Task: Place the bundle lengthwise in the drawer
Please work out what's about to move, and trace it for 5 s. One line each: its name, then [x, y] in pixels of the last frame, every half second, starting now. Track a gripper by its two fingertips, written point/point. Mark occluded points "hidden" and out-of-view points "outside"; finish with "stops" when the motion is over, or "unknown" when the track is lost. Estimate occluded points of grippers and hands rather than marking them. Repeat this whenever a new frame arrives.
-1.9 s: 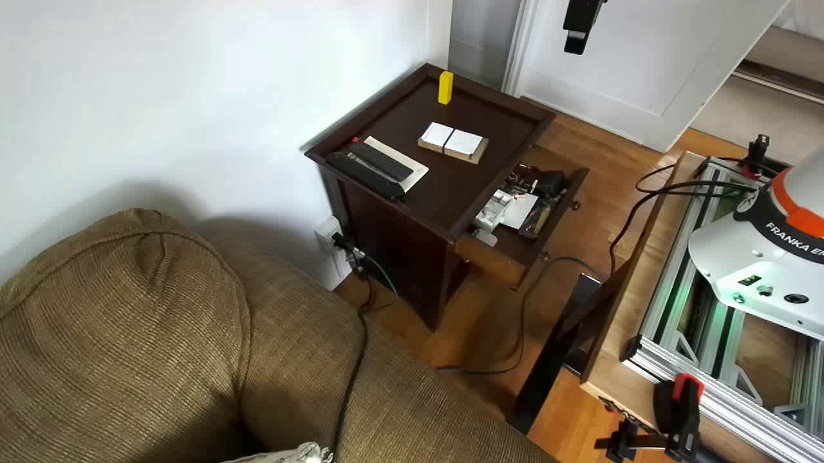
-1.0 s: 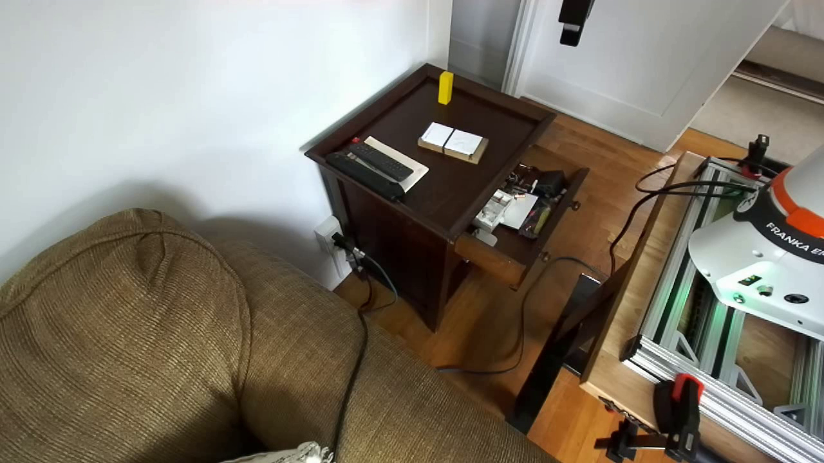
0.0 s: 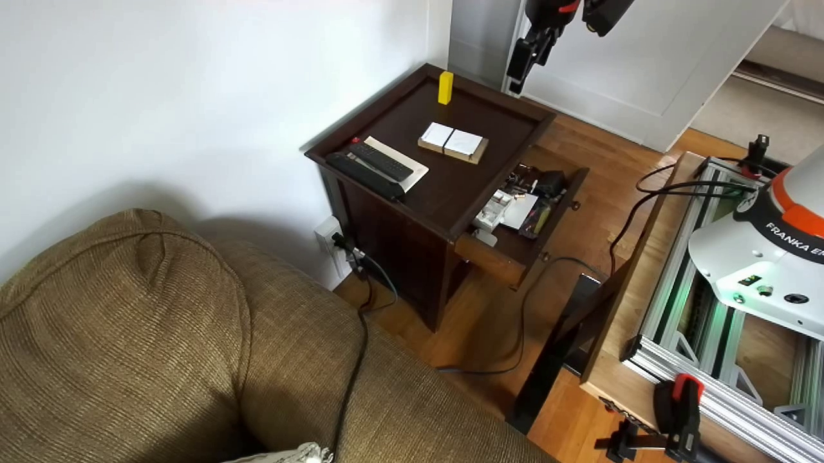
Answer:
gripper: [538, 63]/[516, 90] [513, 90]/[492, 112] [506, 111]/[490, 134] [505, 107]/[489, 131] [492, 116]/[477, 139] [481, 129]/[468, 152] [476, 135]/[464, 157] [476, 135]/[464, 157] [476, 131]/[464, 153] [467, 126]/[458, 148] [467, 123]/[457, 145]

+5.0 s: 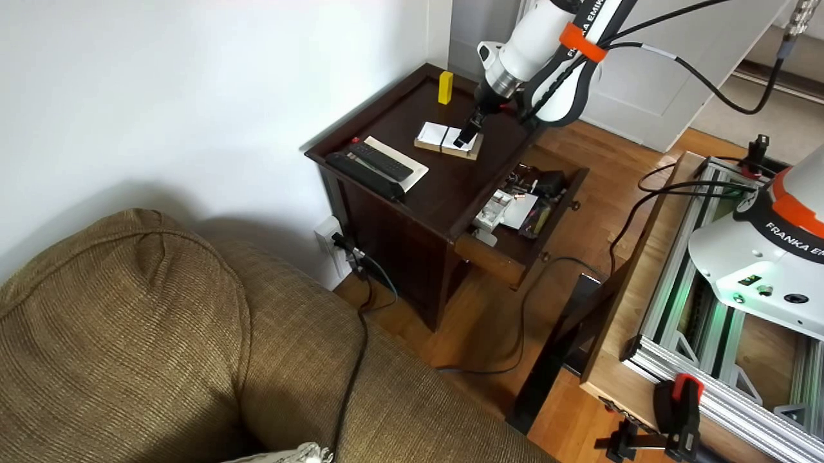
banded bundle of white cards and cardboard: [448, 140] [448, 140] [448, 140] [448, 140] [449, 140] [449, 140] [453, 141] [477, 147] [501, 153] [519, 151] [517, 154]
gripper: [467, 123]/[457, 145] [467, 126]/[457, 148] [469, 131]/[459, 152] [469, 130]/[459, 152] [473, 129]/[463, 150] [474, 133]/[465, 154] [476, 134]/[466, 154] [502, 139]/[488, 158] [532, 143]/[515, 161] [550, 135]/[529, 154] [545, 138]/[518, 158]

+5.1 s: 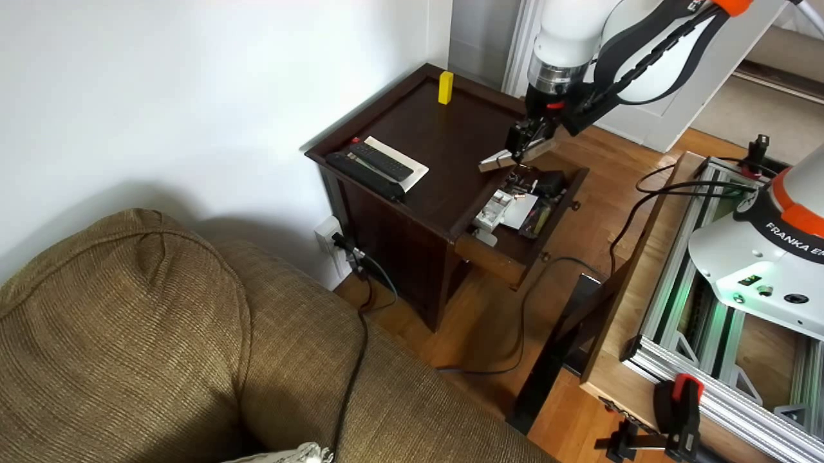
banded bundle of white cards and cardboard: [516, 154] [519, 182] [520, 192] [520, 192] [520, 192] [520, 192] [520, 192] [521, 190] [521, 189] [535, 185] [544, 181]
gripper: [544, 140]/[517, 160] [545, 147]/[517, 168] [551, 144]/[524, 164] [535, 136]/[510, 156] [531, 159]/[510, 180] [535, 166]/[516, 187] [528, 157]/[509, 179] [523, 158]/[505, 178] [523, 157]/[505, 177] [535, 147]/[515, 166] [555, 152]/[528, 161]

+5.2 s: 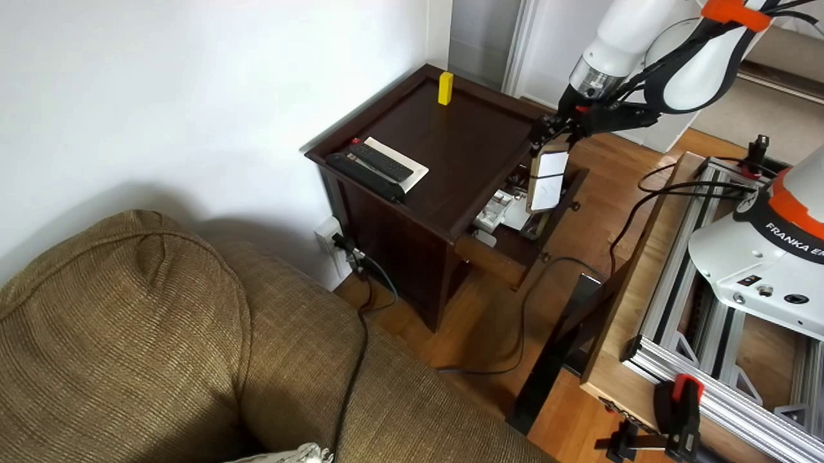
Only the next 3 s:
banded bundle of white cards and cardboard: [547, 179] [550, 179] [547, 179] [541, 179] [529, 184] stops
gripper: [563, 150]/[534, 155] [574, 154]/[543, 149] [573, 159]/[541, 150] [566, 159]/[534, 150] [567, 159]/[532, 151] [558, 129]/[523, 130] [553, 86]/[521, 97]

